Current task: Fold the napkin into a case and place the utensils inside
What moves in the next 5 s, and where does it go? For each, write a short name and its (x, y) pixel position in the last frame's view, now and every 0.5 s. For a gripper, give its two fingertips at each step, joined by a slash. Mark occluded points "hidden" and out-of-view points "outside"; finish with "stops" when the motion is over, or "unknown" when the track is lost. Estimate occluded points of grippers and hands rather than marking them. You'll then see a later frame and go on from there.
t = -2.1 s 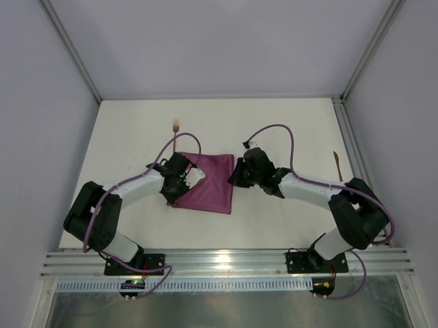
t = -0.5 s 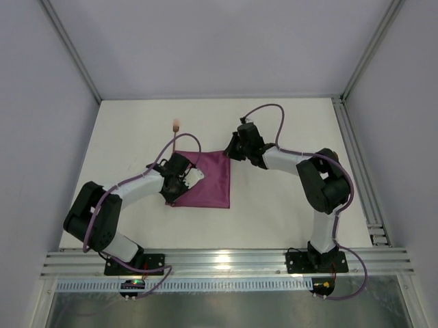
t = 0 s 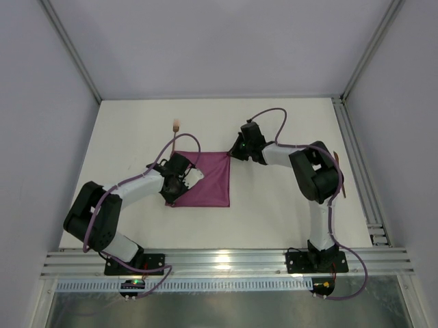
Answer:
purple cloth napkin: (201, 180) (201, 180) (201, 180) (201, 181) (201, 181) (201, 181) (201, 182) (213, 190) (223, 198) stops
robot's left gripper: (171, 199)/(172, 201) (170, 195)/(173, 199) (169, 193)/(172, 197) (166, 204)/(168, 207) (164, 201)/(168, 206) (160, 196)/(165, 203) (155, 195)/(161, 202) (155, 189)/(162, 196) (168, 186)/(175, 193) (176, 188)/(181, 193) (177, 196)/(180, 200)
robot's right gripper: (228, 155)/(228, 155) (232, 151)/(232, 151) (216, 191)/(216, 191) (225, 208)/(225, 208) (238, 185)/(242, 186) (228, 159)/(235, 161) (228, 158)/(229, 158) (254, 180)/(254, 180) (263, 194)/(276, 200) (237, 156)/(242, 155) (225, 157)/(229, 156)

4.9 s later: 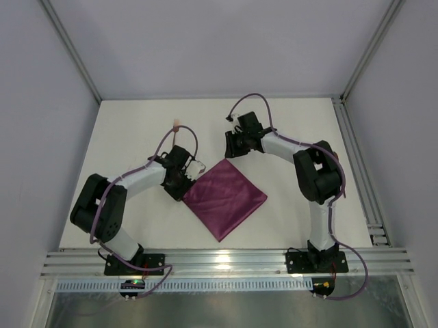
robot's right gripper: (225, 157)/(230, 156) (225, 160)/(226, 160) (222, 163)/(222, 163) (224, 159)/(224, 159) (216, 156)/(221, 154) (217, 163)/(224, 159) (220, 163)/(222, 162) (222, 162)/(223, 162) (222, 163)/(224, 162) (223, 167)/(225, 166) (224, 166)/(224, 166)

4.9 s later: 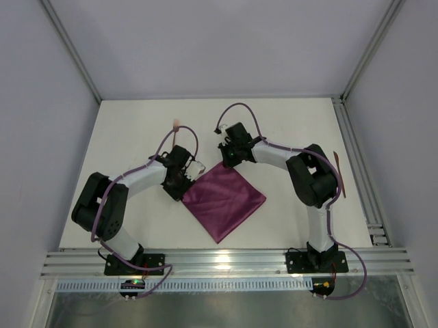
robot's left gripper: (175, 196)/(179, 200) (173, 195)/(177, 199) (173, 194)/(177, 197) (172, 193)/(176, 197) (172, 193)/(176, 196) (171, 192)/(175, 196) (171, 192)/(175, 196) (171, 192)/(175, 196) (171, 192)/(175, 196) (176, 187)/(181, 192) (181, 195)/(184, 198)
robot's right gripper: (224, 166)/(224, 166) (221, 161)/(221, 161) (223, 172)/(223, 172) (222, 198)/(222, 198) (217, 217)/(217, 217) (219, 230)/(219, 230) (220, 236)/(220, 236) (219, 238)/(219, 238) (219, 244)/(223, 236) (214, 235)/(218, 228) (222, 234)/(222, 234)

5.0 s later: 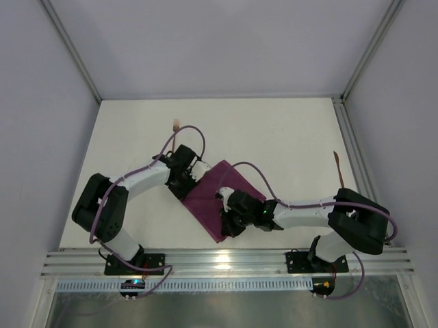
robot's left gripper: (181, 196)/(183, 199) (180, 193)/(183, 196) (199, 181)/(204, 189) (220, 210)/(222, 221) (216, 221)/(216, 231) (216, 221)/(216, 231) (216, 221)/(216, 231) (215, 221)/(215, 232) (220, 218)/(212, 242) (218, 229)/(209, 248) (221, 229)/(214, 245)
robot's right gripper: (222, 233)/(222, 233) (225, 228)/(225, 228) (249, 190)/(249, 190) (256, 202)/(256, 202) (257, 200)/(257, 200) (254, 187)/(270, 186) (252, 196)/(262, 196) (254, 198)/(255, 198) stops

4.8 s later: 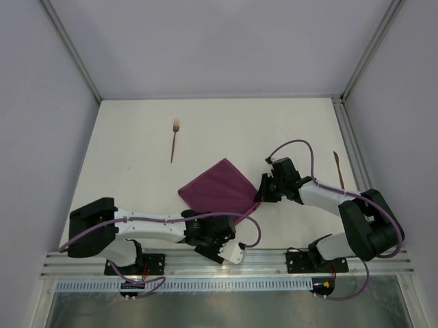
purple cloth napkin: (220, 196) (220, 196) (222, 190) (223, 183) (230, 176) (264, 171) (299, 171) (317, 190) (288, 175) (253, 161) (232, 162)
robot's left gripper: (217, 232)/(210, 248) (222, 225)/(215, 243) (224, 228)/(219, 240) (221, 227)/(221, 227) (222, 182)/(222, 182) (238, 165)/(238, 165) (290, 174)/(290, 174) (317, 188)/(317, 188) (269, 177)/(269, 177) (224, 170)/(224, 170) (206, 177)/(206, 177)
robot's right gripper: (255, 200)/(256, 200) (256, 200)/(256, 200) (257, 200)/(257, 200) (257, 198)/(257, 198) (258, 171)/(258, 171) (286, 154)/(287, 154) (333, 153)/(333, 153) (357, 159)/(358, 159) (293, 140)/(293, 140) (247, 137)/(247, 137) (219, 144)/(220, 144)

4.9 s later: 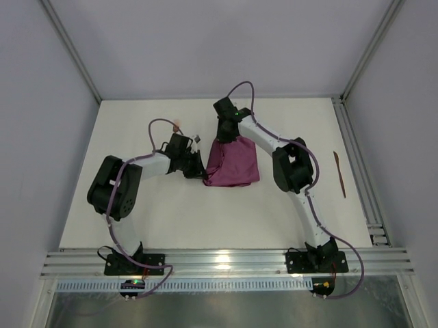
purple cloth napkin: (233, 163) (225, 161) (218, 159) (214, 159) stops
robot's left gripper: (207, 177)/(207, 177) (195, 173)/(195, 173) (189, 170)/(189, 170) (179, 173)/(185, 170) (179, 173)/(184, 171) (178, 174)/(184, 172) (173, 166)/(180, 167) (176, 177)/(182, 177) (180, 177)/(180, 177) (180, 174)/(180, 174) (177, 173)/(177, 173)
robot's right gripper: (221, 143)/(221, 143) (200, 141)/(214, 144) (225, 144)/(244, 145) (236, 179)/(246, 180) (232, 188)/(237, 188) (230, 190)/(234, 190) (229, 191)/(234, 191) (228, 191)/(232, 191) (228, 189)/(231, 189) (232, 187)/(232, 187) (232, 186)/(232, 186)

